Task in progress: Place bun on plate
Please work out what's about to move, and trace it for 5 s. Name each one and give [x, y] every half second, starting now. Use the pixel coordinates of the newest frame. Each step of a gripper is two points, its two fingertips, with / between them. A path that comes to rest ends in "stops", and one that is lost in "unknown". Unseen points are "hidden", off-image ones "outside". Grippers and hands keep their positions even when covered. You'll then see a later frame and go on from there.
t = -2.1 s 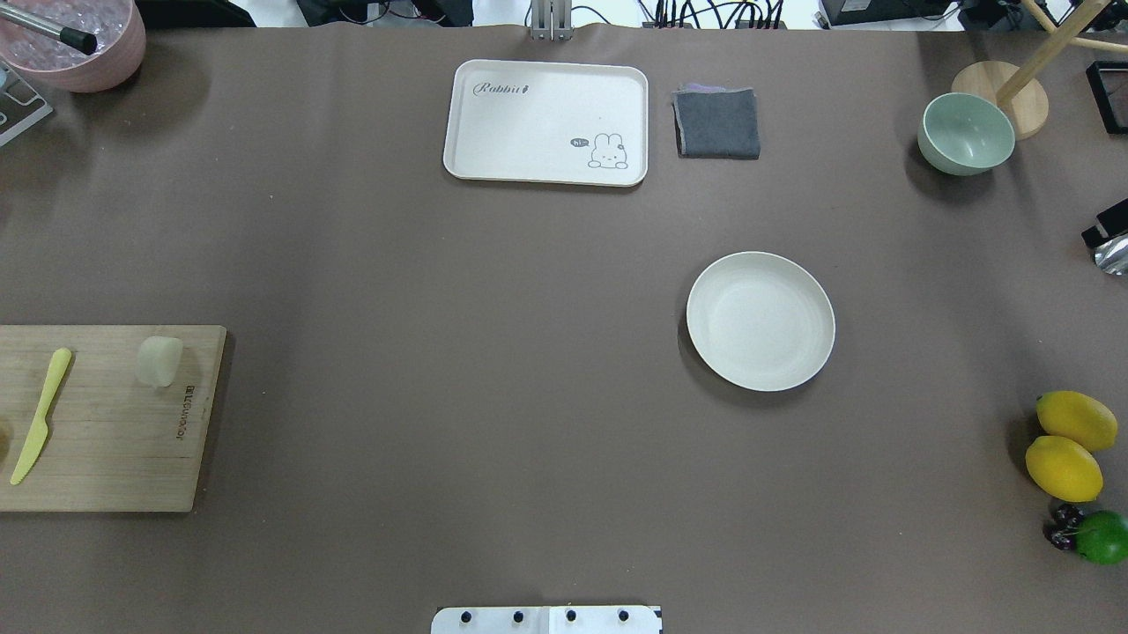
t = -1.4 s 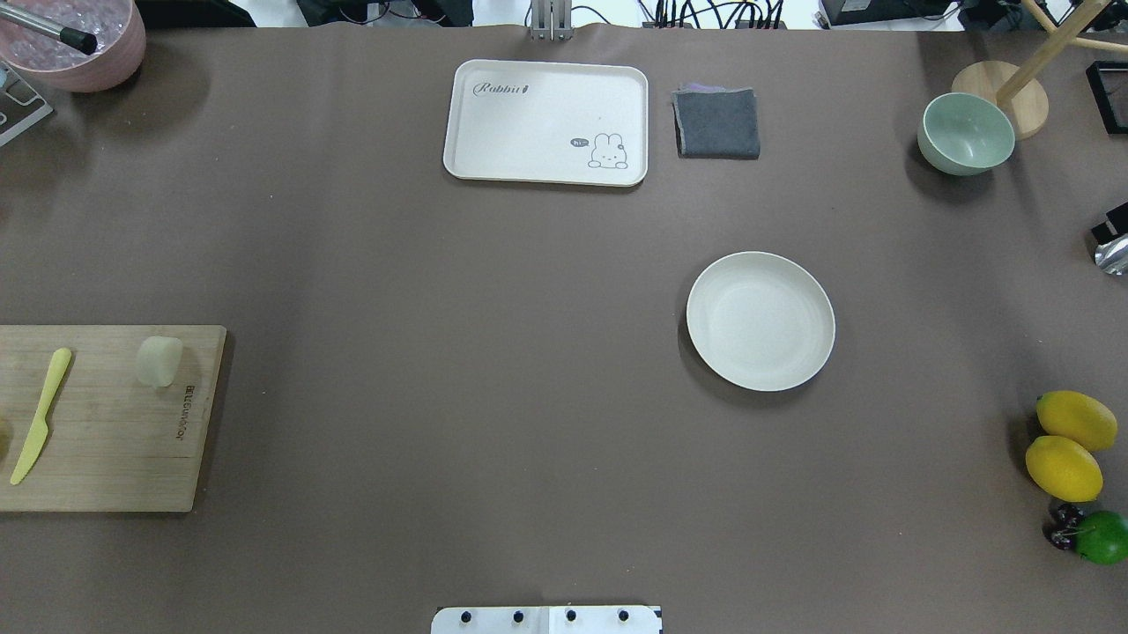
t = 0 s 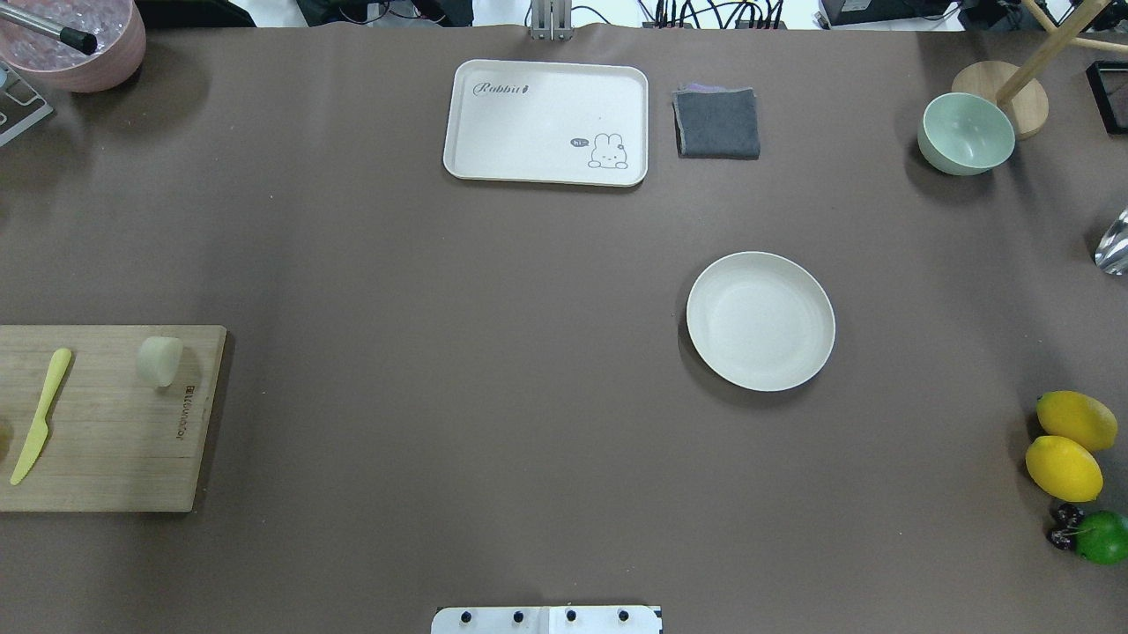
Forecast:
round white plate: [761, 321] [761, 321] [761, 321] [761, 321] [761, 321] [761, 321] [761, 321] [755, 318] [738, 311] [722, 305] [616, 300]
robot's right gripper: outside outside outside outside outside [1024, 238]/[1085, 230] [850, 280]/[908, 274] [802, 312]/[852, 304] [800, 312]/[823, 309] [787, 292]/[791, 291] [679, 294]/[682, 294]

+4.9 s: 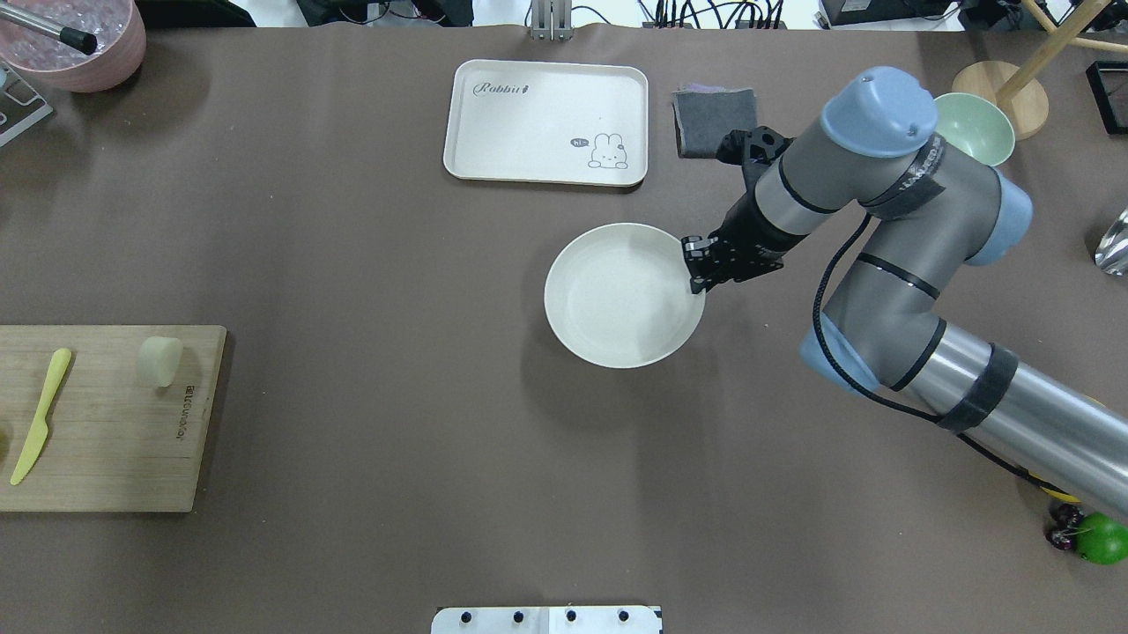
round white plate: [624, 294] [558, 347] [551, 362] stops
pale steamed bun: [159, 361] [159, 361] [159, 361] [159, 361] [166, 360] [185, 350] [328, 337] [523, 352] [564, 379] stops
robot's left gripper: outside outside/[53, 257] [103, 316]/[167, 314] [134, 347]/[192, 347] [159, 359]/[188, 360] [180, 347]/[203, 348] [324, 318]/[348, 314] [498, 358]/[523, 352] [550, 376]/[577, 371] [538, 371]/[584, 362] [416, 287]/[484, 281]
robot's right gripper: [693, 289]/[696, 289] [623, 342]/[626, 342] [610, 356]/[629, 357] [604, 323]/[662, 327] [608, 309]/[671, 316] [614, 280]/[678, 291] [703, 195]/[764, 212] [859, 161]/[918, 170] [941, 177]/[999, 177] [954, 176]/[1013, 176] [989, 162]/[1048, 161]

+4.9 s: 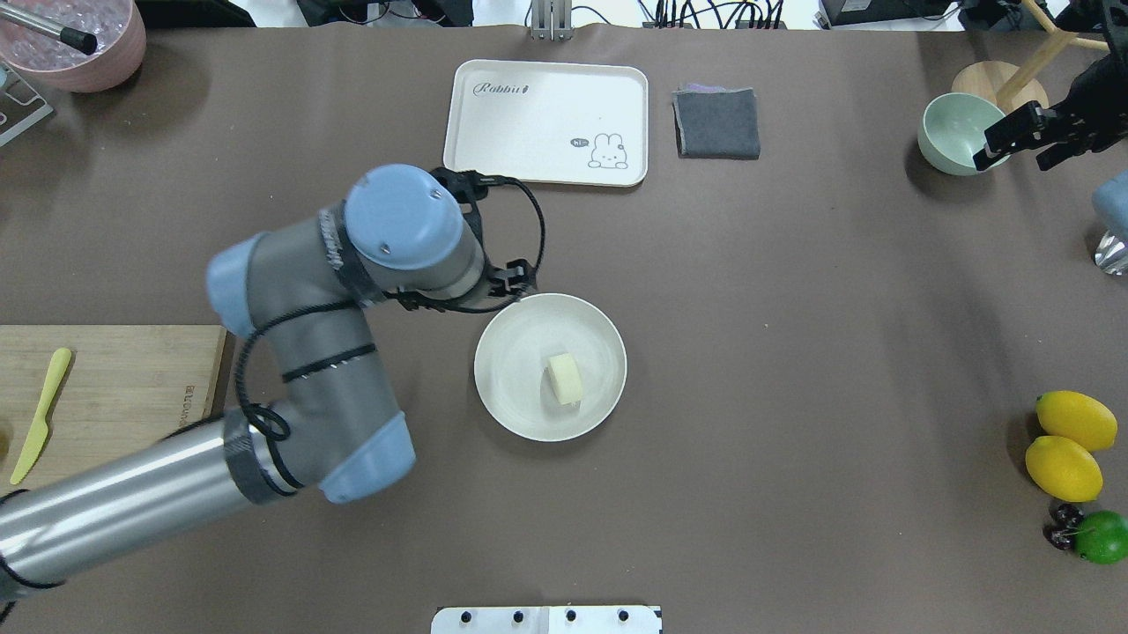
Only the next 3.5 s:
robot's left gripper: [442, 301]/[509, 293] [120, 176]/[189, 187] outside outside outside outside outside outside
robot's right gripper: [980, 164]/[1039, 163] [1085, 159]/outside outside outside stops

